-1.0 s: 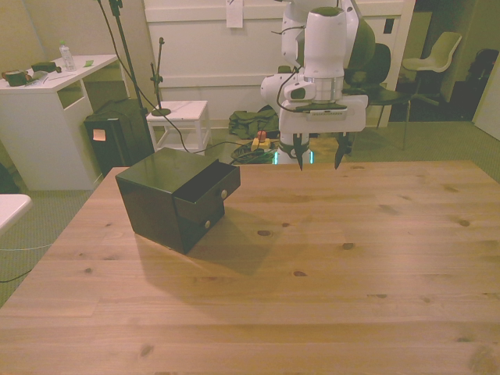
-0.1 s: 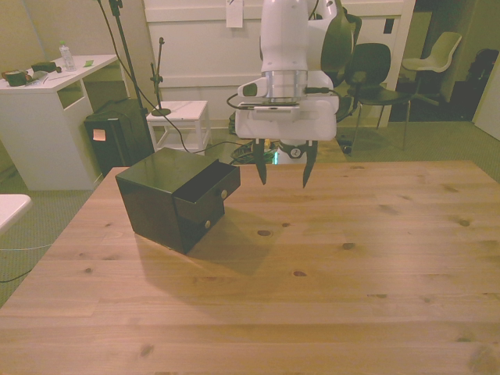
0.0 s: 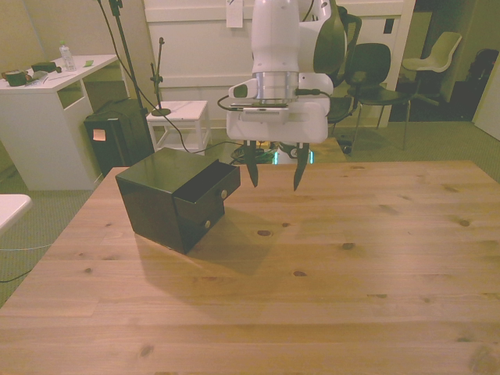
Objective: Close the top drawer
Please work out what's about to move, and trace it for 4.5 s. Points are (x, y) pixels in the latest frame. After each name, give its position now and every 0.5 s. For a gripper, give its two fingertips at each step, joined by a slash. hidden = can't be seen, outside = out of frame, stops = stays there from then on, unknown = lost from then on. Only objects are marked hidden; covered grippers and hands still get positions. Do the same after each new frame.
black drawer with round knob: (191, 187) (191, 187) (191, 187) (191, 187) (191, 187) (190, 186) (182, 183) (174, 180) stops
gripper: (261, 181)/(297, 185) (241, 188)/(277, 194) (238, 190)/(270, 196) (244, 191)/(265, 196) (244, 191)/(245, 191) (232, 184)/(232, 184) (226, 176)/(226, 176) (220, 171)/(220, 171) (219, 170)/(219, 170) (228, 183)/(228, 183)

